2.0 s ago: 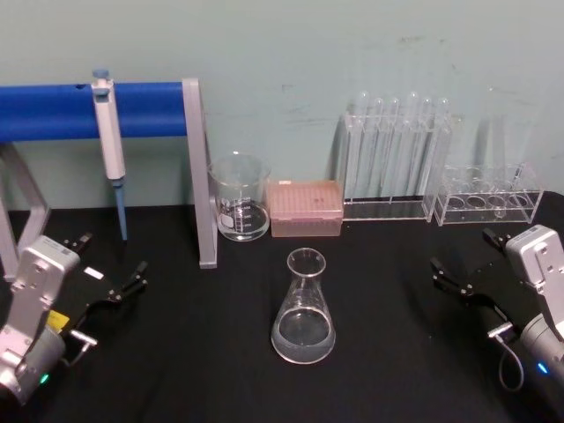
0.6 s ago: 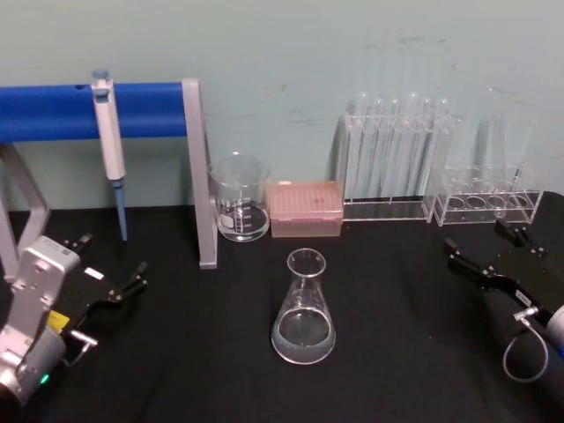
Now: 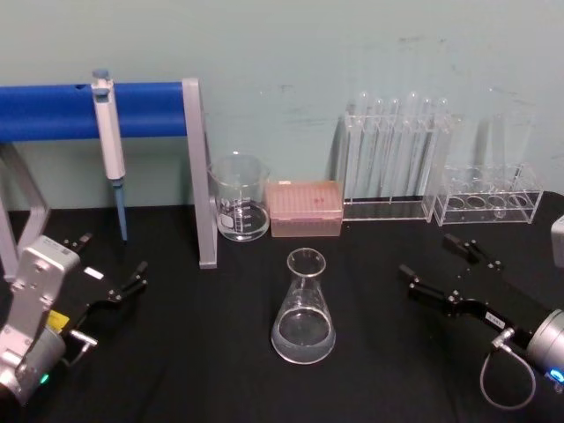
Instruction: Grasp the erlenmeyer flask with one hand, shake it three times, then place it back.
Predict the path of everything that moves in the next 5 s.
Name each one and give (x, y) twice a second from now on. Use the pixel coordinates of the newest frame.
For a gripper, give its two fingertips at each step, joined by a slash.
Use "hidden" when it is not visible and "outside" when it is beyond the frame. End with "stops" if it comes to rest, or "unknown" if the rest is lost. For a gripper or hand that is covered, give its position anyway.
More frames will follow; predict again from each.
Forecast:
glass erlenmeyer flask: (304, 314) (304, 314) (304, 314) (304, 314) (304, 314) (304, 314) (304, 314) (304, 314) (304, 313) (305, 312) (310, 303)
robot's right gripper: (399, 272)/(441, 240) (364, 287)/(400, 247) (340, 295)/(372, 253) (319, 299)/(348, 256) (300, 296)/(328, 254) (287, 292)/(315, 251) (284, 289)/(311, 248) (284, 289)/(311, 248) (288, 281)/(305, 255) (291, 277)/(304, 259) (296, 268)/(309, 250)

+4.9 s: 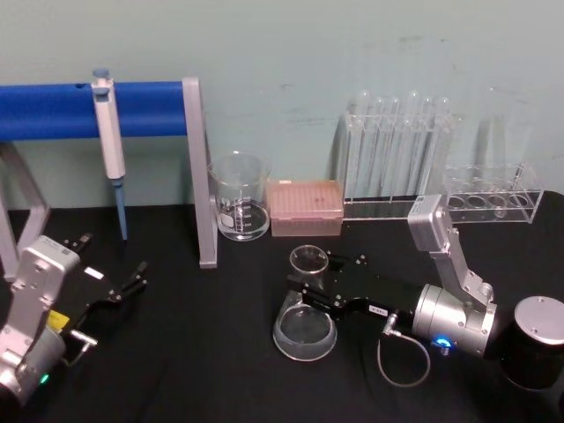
glass erlenmeyer flask: (306, 311) (328, 269) (344, 247) (338, 251) (314, 268) (286, 297) (290, 288) (339, 249) (405, 229) (420, 224) (377, 234)
robot's right gripper: (292, 276)/(304, 258) (322, 224)/(339, 209) (340, 206)/(358, 192) (337, 206)/(356, 193) (297, 235)/(313, 216) (270, 265)/(284, 243) (278, 252)/(292, 232) (344, 203)/(363, 190) (413, 186)/(434, 177) (418, 184)/(440, 175) (363, 196)/(383, 184)

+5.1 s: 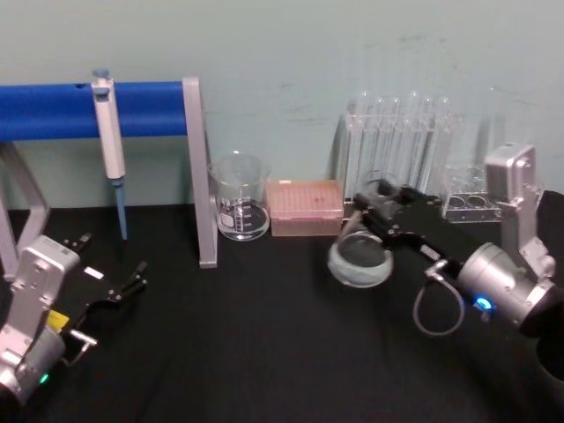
glass erlenmeyer flask: (366, 237) (314, 266) (308, 270) (332, 253) (366, 243) (400, 233) (400, 233) (350, 248) (326, 258) (318, 263) (316, 269)
robot's right gripper: (348, 201)/(367, 188) (298, 232)/(314, 214) (294, 234)/(310, 216) (339, 204)/(358, 191) (419, 186)/(441, 177) (426, 185)/(448, 176) (385, 192)/(406, 180) (330, 212)/(348, 197) (308, 224)/(326, 207) (308, 225)/(325, 209) (305, 228)/(322, 211)

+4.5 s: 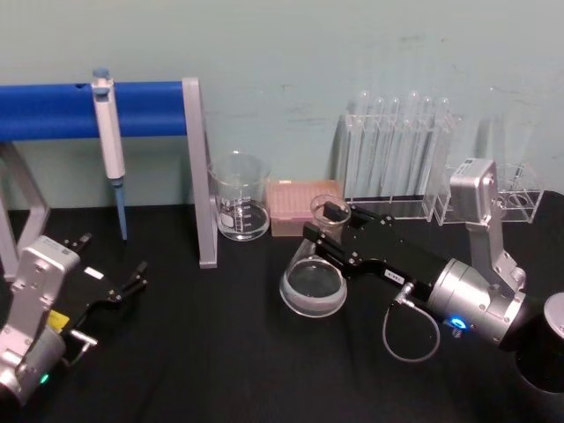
glass erlenmeyer flask: (318, 263) (316, 269) (314, 275) (313, 285) (310, 294) (307, 300) (305, 306) stops
robot's right gripper: (308, 225)/(325, 209) (305, 228)/(322, 211) (303, 237)/(320, 220) (300, 249)/(316, 232) (296, 261)/(311, 244) (292, 264)/(307, 247) (289, 270)/(304, 253) stops

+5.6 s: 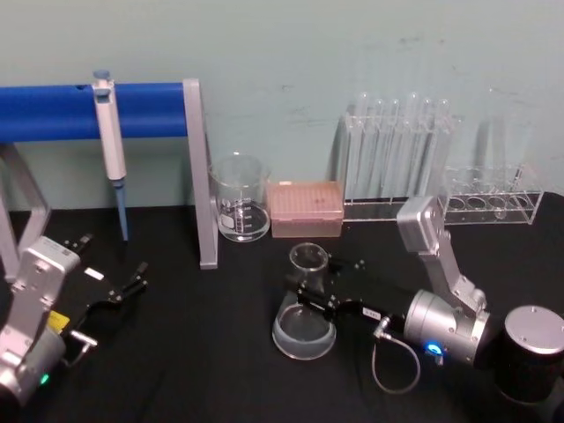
robot's right gripper: (288, 279)/(305, 259) (281, 286)/(313, 250) (281, 286)/(313, 249) (281, 286)/(313, 249) (281, 289)/(312, 251) (296, 289)/(328, 250) (324, 284)/(358, 248) (358, 257)/(396, 228) (374, 229)/(418, 206) (368, 229)/(414, 211) (372, 232)/(419, 216)

